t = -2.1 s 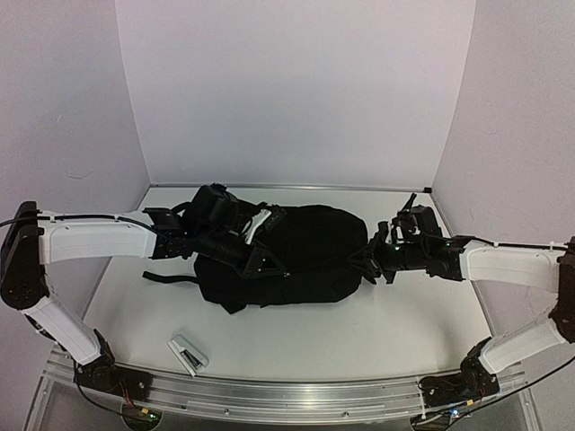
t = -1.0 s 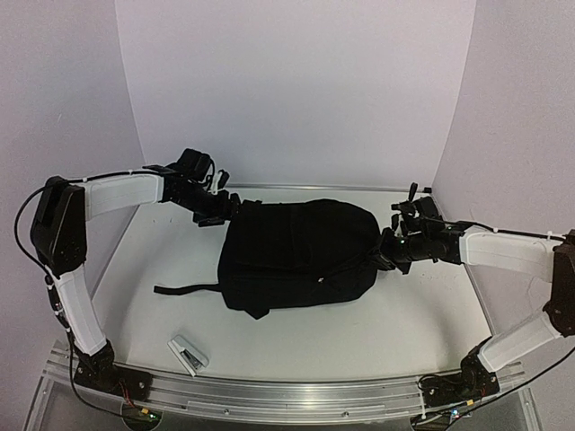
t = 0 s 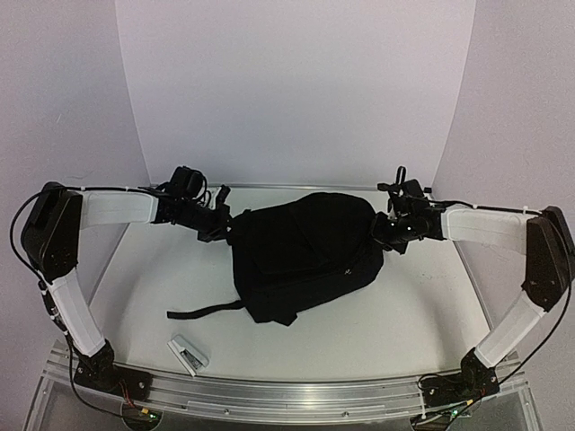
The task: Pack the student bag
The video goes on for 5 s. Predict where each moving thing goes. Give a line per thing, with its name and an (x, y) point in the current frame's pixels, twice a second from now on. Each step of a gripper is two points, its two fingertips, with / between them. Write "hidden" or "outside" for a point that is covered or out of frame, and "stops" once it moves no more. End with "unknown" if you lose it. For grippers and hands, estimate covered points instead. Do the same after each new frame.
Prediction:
black backpack: (303, 254) (304, 269) (303, 272) stops
left gripper: (237, 233)/(234, 236) (276, 280)/(272, 283) (266, 261)/(259, 267) (256, 242)/(245, 251) (256, 244)/(248, 251) (259, 246)/(255, 251) (273, 247)/(269, 250) (295, 255)/(292, 258) (298, 251)/(292, 255) (274, 222)/(261, 231) (275, 237)/(259, 245)
right gripper: (368, 233)/(370, 237) (343, 213)/(345, 217) (336, 200)/(348, 209) (331, 189)/(353, 202) (336, 192)/(358, 206) (338, 195)/(360, 210) (333, 203)/(355, 218) (329, 219)/(350, 234) (323, 231)/(342, 246) (306, 238)/(324, 251) (297, 251)/(306, 266)

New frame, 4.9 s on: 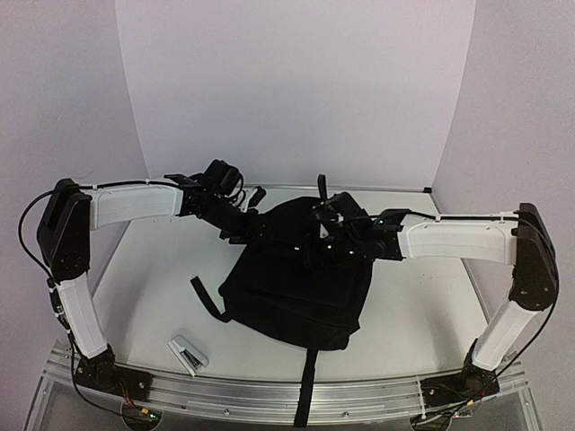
black backpack: (302, 274) (302, 274) (302, 274) (302, 274) (302, 274) (302, 274) (304, 275) (302, 275) (288, 276) stops
left gripper: (275, 236)/(259, 244) (272, 240)/(261, 246) (268, 242)/(263, 247) (267, 242)/(262, 247) (270, 230)/(253, 239) (243, 242)/(215, 257) (233, 277)/(211, 297) (238, 275)/(231, 280) (229, 228)/(218, 235) (242, 206)/(217, 211) (231, 227)/(202, 236)
right gripper: (297, 251)/(307, 265) (304, 250)/(310, 263) (314, 250)/(319, 257) (342, 258)/(344, 264) (348, 253)/(355, 260) (313, 224)/(321, 250) (311, 235)/(321, 255) (315, 243)/(321, 254) (306, 257)/(310, 264) (303, 267)/(307, 273) (285, 253)/(293, 270)

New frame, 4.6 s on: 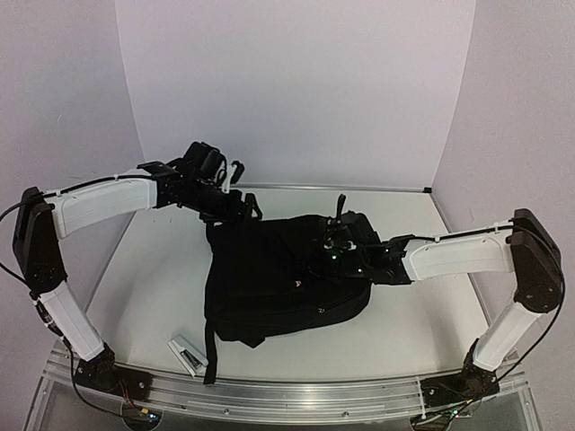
light grey stapler: (188, 355) (188, 355) (188, 355) (188, 355) hidden hidden hidden hidden (335, 224) (350, 223) (351, 225)
left gripper: (262, 216)/(235, 221) (224, 229)/(194, 240) (197, 232)/(167, 247) (188, 227)/(161, 245) (187, 230)/(161, 249) (186, 229)/(159, 247) (199, 227)/(171, 242) (237, 226)/(210, 233) (270, 234)/(245, 237) (289, 253)/(270, 254) (288, 253)/(276, 256)
right gripper: (303, 267)/(307, 273) (281, 250)/(290, 269) (231, 289)/(247, 315) (171, 370)/(192, 391) (165, 383)/(190, 389) (166, 386)/(195, 384) (204, 355)/(224, 353) (279, 278)/(291, 283) (331, 232)/(337, 240) (345, 231)/(351, 240) (346, 233)/(352, 242)

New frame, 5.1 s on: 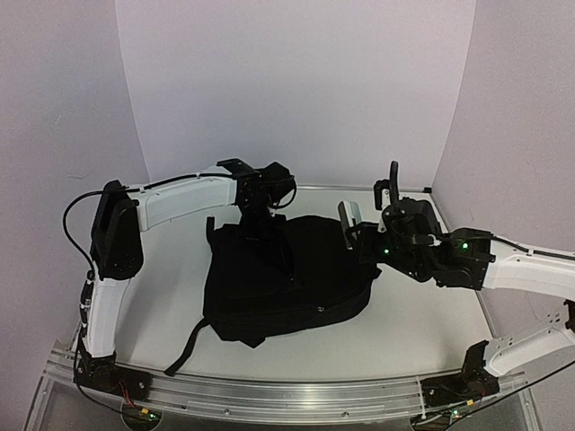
black backpack: (285, 275) (285, 275) (285, 275) (285, 275) (280, 277) (270, 282) (269, 283) stops
light grey stapler: (350, 224) (330, 235) (341, 225) (349, 218) (335, 230) (296, 248) (274, 250) (269, 249) (264, 249) (257, 246) (250, 251)
left gripper: (287, 253)/(278, 256) (287, 256)/(279, 258) (288, 252)/(282, 254) (289, 250)/(284, 252) (280, 251)/(276, 253) (263, 251)/(259, 253) (254, 245)/(250, 248) (253, 243)/(249, 246) (252, 241)/(248, 243) (248, 238)/(244, 241) (244, 237)/(241, 240)
right gripper: (345, 233)/(351, 242) (328, 242)/(336, 251) (338, 233)/(347, 242) (347, 226)/(356, 235) (333, 237)/(343, 246) (295, 257)/(305, 263) (272, 257)/(283, 264) (269, 256)/(278, 263) (266, 254)/(274, 262) (258, 250)/(266, 258) (253, 254)/(261, 262)

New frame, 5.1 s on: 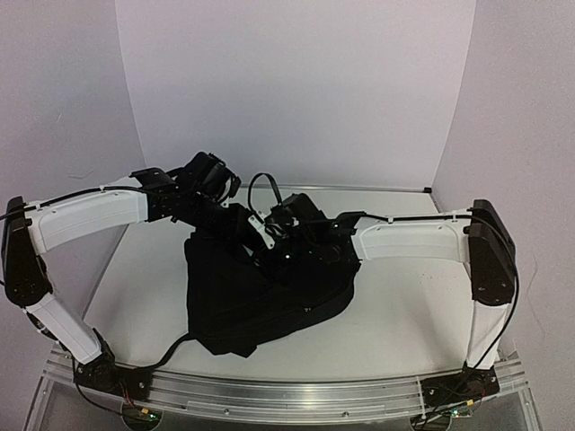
left gripper: (243, 237)/(240, 240) (243, 238)/(239, 240) (249, 231)/(235, 239) (272, 274)/(258, 280) (277, 301)/(264, 305) (273, 299)/(258, 305) (272, 296)/(257, 302) (272, 300)/(259, 306) (277, 300)/(258, 308) (272, 294)/(254, 302) (270, 292)/(253, 299)
right gripper: (252, 255)/(260, 264) (252, 244)/(266, 267) (278, 244)/(296, 268) (296, 260)/(315, 279) (301, 267)/(321, 285) (298, 273)/(318, 292) (289, 290)/(309, 309) (287, 293)/(305, 313) (289, 292)/(304, 315) (279, 306)/(296, 328) (270, 305)/(284, 328)

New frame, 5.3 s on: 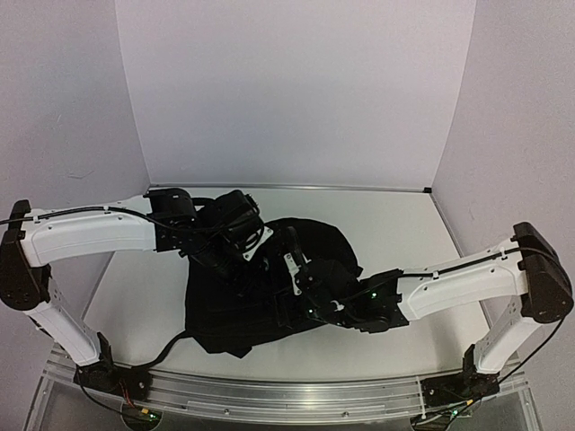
left gripper: (270, 291)/(252, 298) (271, 293)/(254, 301) (272, 295)/(257, 303) (271, 291)/(264, 296) (265, 273)/(261, 276) (256, 252)/(253, 255) (249, 236)/(245, 238) (247, 228)/(243, 231) (230, 223)/(225, 227) (192, 210)/(186, 216) (155, 197)/(146, 205)
right gripper: (267, 302)/(280, 326) (268, 301)/(281, 325) (270, 301)/(282, 325) (280, 306)/(286, 320) (284, 309)/(288, 316) (285, 309)/(289, 316) (288, 309)/(291, 316) (291, 308)/(295, 315) (309, 289)/(312, 298) (342, 251)/(345, 262) (376, 213)/(378, 226)

